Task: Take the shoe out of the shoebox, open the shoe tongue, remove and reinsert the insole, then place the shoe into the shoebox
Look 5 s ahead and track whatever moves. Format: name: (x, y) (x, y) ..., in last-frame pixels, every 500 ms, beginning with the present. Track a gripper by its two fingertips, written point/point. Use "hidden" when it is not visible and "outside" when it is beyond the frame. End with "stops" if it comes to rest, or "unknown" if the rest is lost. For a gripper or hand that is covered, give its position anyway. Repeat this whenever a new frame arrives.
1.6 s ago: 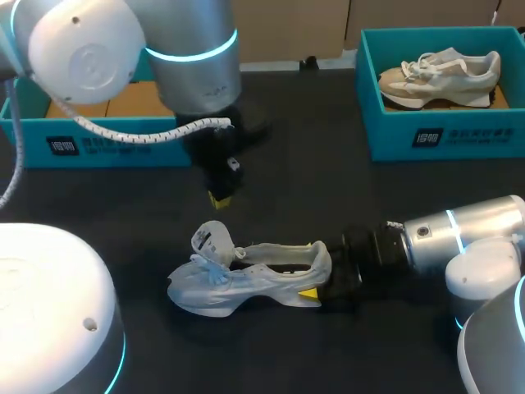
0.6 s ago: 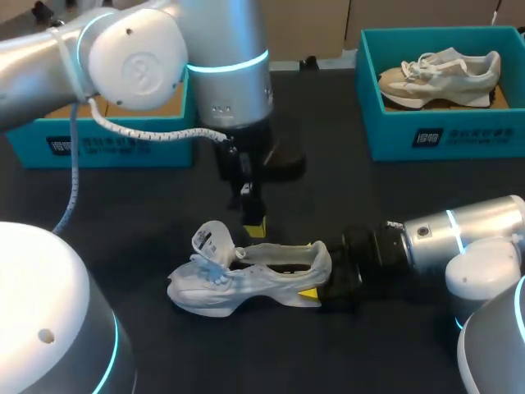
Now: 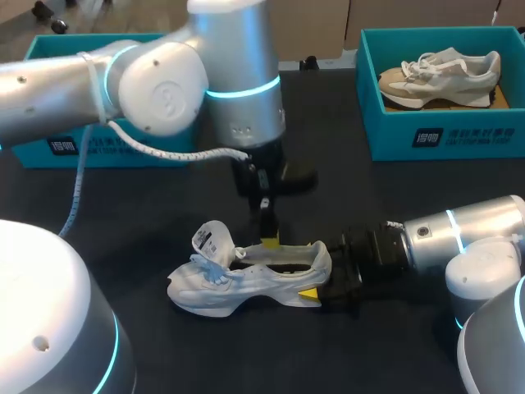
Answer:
blue and black insole: (251, 280) (251, 280) (251, 280) (251, 280) (251, 280) (251, 280) (252, 279) (252, 278) (253, 276) (256, 270) (259, 265)
robot's left gripper: (272, 246)/(271, 247) (276, 249)/(276, 249) (280, 272)/(280, 273) (271, 285)/(271, 286) (264, 287)/(264, 290) (266, 281)/(265, 294) (265, 278)/(265, 289) (263, 274)/(263, 282) (264, 273)/(265, 276) (262, 264)/(262, 265) (260, 258)/(259, 259)

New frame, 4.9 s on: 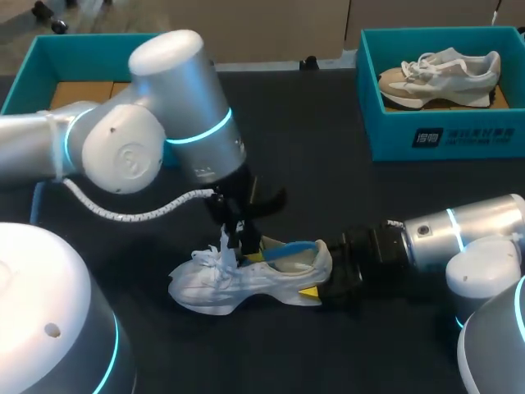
blue and black insole: (258, 265) (265, 263) (273, 261) (275, 260) stops
robot's left gripper: (259, 258)/(258, 260) (268, 258)/(268, 259) (285, 256)/(285, 258) (284, 239)/(286, 260) (280, 242)/(282, 260) (287, 250)/(287, 252) (284, 245)/(287, 261) (285, 242)/(290, 267) (290, 245)/(296, 266) (288, 246)/(296, 267) (292, 255)/(293, 258)

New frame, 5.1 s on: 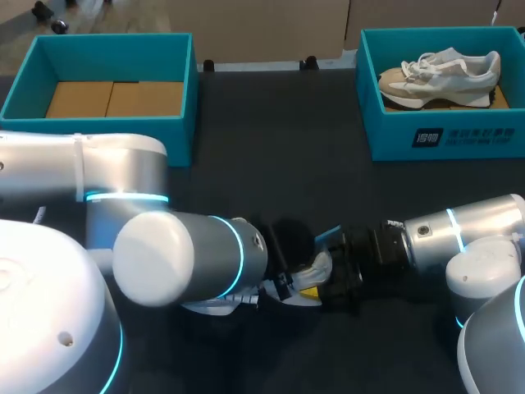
blue and black insole: (277, 256) (293, 237) (308, 219) (299, 180) (288, 142) (269, 128) (248, 119) (241, 101) stops
robot's left gripper: (294, 255)/(295, 257) (312, 235)/(313, 237) (330, 215)/(330, 217) (319, 169)/(319, 170) (303, 141)/(303, 142) (270, 90)/(270, 91) (257, 100)/(257, 101) (251, 80)/(251, 81) stops
robot's right gripper: (300, 293)/(297, 261) (300, 293)/(297, 261) (300, 293)/(297, 261) (300, 293)/(297, 261) (300, 293)/(297, 261) (300, 293)/(297, 261) (300, 293)/(297, 261) (300, 293)/(297, 261) (306, 296)/(302, 256) (319, 293)/(315, 254) (318, 288)/(318, 248)

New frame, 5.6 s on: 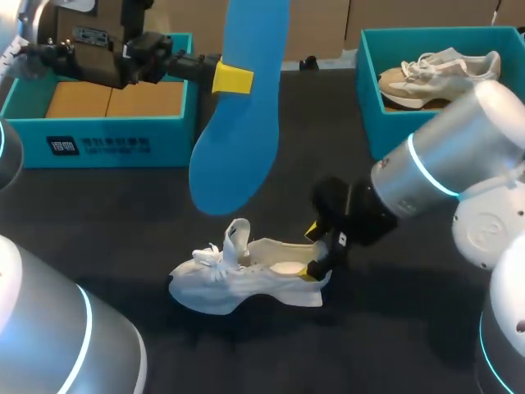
white sneaker: (249, 276) (249, 276) (249, 276) (249, 276) (249, 276) (249, 276) (249, 275) (249, 268) (248, 254) (248, 244) (253, 245)
blue and black insole: (240, 103) (240, 103) (239, 94) (234, 88) (219, 91) stops
robot's left gripper: (250, 82)/(250, 83) (250, 82)/(250, 83) (250, 82)/(250, 83) (242, 62)/(241, 63) (225, 69)/(224, 70) stops
robot's right gripper: (302, 277)/(309, 241) (290, 276)/(298, 238) (291, 274)/(299, 237) (290, 272)/(296, 235) (287, 265)/(293, 228) (284, 251)/(288, 216) (277, 260)/(282, 228) (277, 255)/(278, 246) (274, 243)/(275, 242) (280, 247)/(281, 246) (274, 259)/(275, 258)

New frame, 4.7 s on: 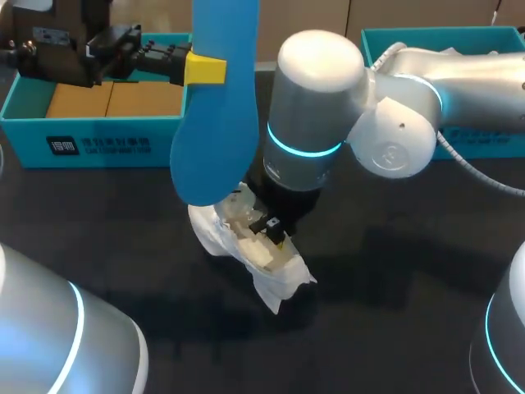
white sneaker: (249, 242) (255, 246) (258, 247) (266, 245) stops
blue and black insole: (217, 93) (217, 93) (217, 93) (217, 93) (217, 93) (217, 93) (217, 93) (217, 93) (217, 93) (234, 86) (245, 84)
robot's left gripper: (224, 71)/(223, 72) (224, 71)/(223, 72) (224, 71)/(223, 72) (224, 71)/(223, 72) (224, 71)/(223, 72) (224, 71)/(223, 72) (224, 71)/(223, 72) (224, 71)/(223, 72) (224, 71)/(223, 72) (236, 74)/(236, 77) (248, 84)/(248, 88)
robot's right gripper: (277, 246)/(279, 245) (274, 260)/(275, 260) (275, 260)/(276, 260) (284, 261)/(285, 261) (284, 265)/(288, 265) (267, 259)/(301, 260) (280, 245)/(321, 248) (278, 216)/(312, 225) (312, 194)/(338, 210) (313, 181)/(332, 204) (315, 176)/(332, 199)

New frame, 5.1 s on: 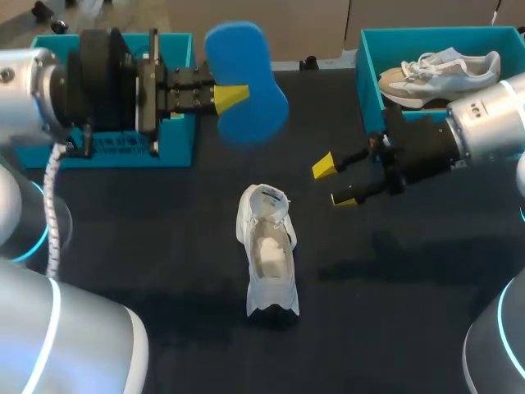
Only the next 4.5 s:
blue and black insole: (247, 84) (246, 94) (244, 104) (247, 110) (254, 119) (259, 131) (265, 138) (281, 141) (287, 141) (290, 141)
robot's left gripper: (247, 87)/(247, 90) (237, 102)/(237, 105) (239, 95)/(238, 98) (246, 119)/(245, 121) (251, 127)/(250, 128) (263, 146)/(263, 148) (269, 153)/(269, 154) (287, 151)/(287, 152) (295, 150)/(294, 151) (296, 150)/(296, 152)
robot's right gripper: (314, 176)/(332, 199) (314, 176)/(332, 199) (315, 169)/(331, 193) (326, 149)/(335, 178) (330, 138)/(337, 171) (328, 127)/(332, 163) (324, 118)/(328, 154) (305, 112)/(312, 148) (301, 119)/(306, 143) (297, 122)/(301, 139)

